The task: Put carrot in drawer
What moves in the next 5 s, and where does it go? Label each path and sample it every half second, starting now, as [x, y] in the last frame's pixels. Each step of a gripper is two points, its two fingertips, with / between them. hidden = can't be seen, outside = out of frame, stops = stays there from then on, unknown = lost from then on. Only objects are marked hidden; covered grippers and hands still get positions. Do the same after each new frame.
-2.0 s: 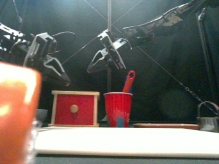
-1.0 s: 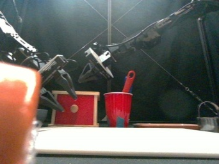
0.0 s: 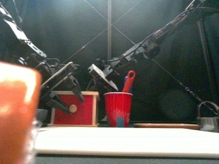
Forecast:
red drawer with wooden knob: [74, 110] [75, 110] [75, 110] [75, 110] [72, 109] [70, 109] stops
left gripper: [83, 103]/[71, 113] [80, 107]/[72, 114] [80, 108]/[72, 114] [79, 108]/[71, 114] [77, 108]/[68, 115] [74, 108]/[65, 115] [72, 107]/[62, 115] [73, 103]/[58, 116] [74, 82]/[60, 99] [64, 59]/[58, 79] [54, 56]/[50, 74]
right gripper: [85, 96]/[86, 98] [85, 96]/[86, 98] [86, 96]/[87, 97] [87, 96]/[89, 97] [87, 96]/[89, 97] [88, 96]/[89, 97] [88, 96]/[89, 97] [88, 96]/[89, 97] [86, 91]/[88, 92] [78, 70]/[79, 72] [65, 44]/[66, 46]

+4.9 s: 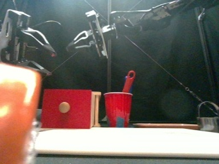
left gripper: [54, 55]/[51, 74] [52, 57]/[49, 74] [51, 59]/[48, 75] [49, 62]/[46, 77] [46, 65]/[43, 80] [45, 67]/[42, 83] [44, 69]/[41, 84] [44, 70]/[40, 85] [44, 71]/[40, 86] [44, 72]/[40, 87] [43, 73]/[40, 88]
right gripper: [67, 48]/[68, 51] [57, 27]/[59, 29] [39, 18]/[44, 30] [16, 41]/[28, 63] [8, 77]/[24, 93] [5, 101]/[23, 112] [2, 118]/[19, 125] [4, 124]/[17, 128] [3, 121]/[16, 126] [1, 106]/[12, 113] [0, 94]/[8, 103]

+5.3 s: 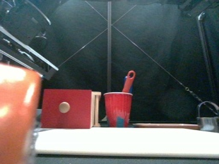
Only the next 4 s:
orange toy carrot: hidden hidden hidden hidden [61, 77] [76, 90] hidden hidden hidden
left gripper: [43, 74]/[40, 89] [44, 74]/[42, 90] [43, 74]/[40, 89] [42, 73]/[39, 89] [42, 73]/[38, 88] [45, 72]/[40, 86] [54, 66]/[50, 78] [70, 75]/[63, 84] [77, 91]/[69, 98]
right gripper: [0, 108]/[10, 115] [1, 126]/[14, 130] [2, 127]/[10, 130] [32, 91]/[43, 94] [57, 78]/[70, 80] [73, 92]/[84, 92] [73, 86]/[85, 87] [58, 80]/[64, 82] [50, 93]/[53, 95]

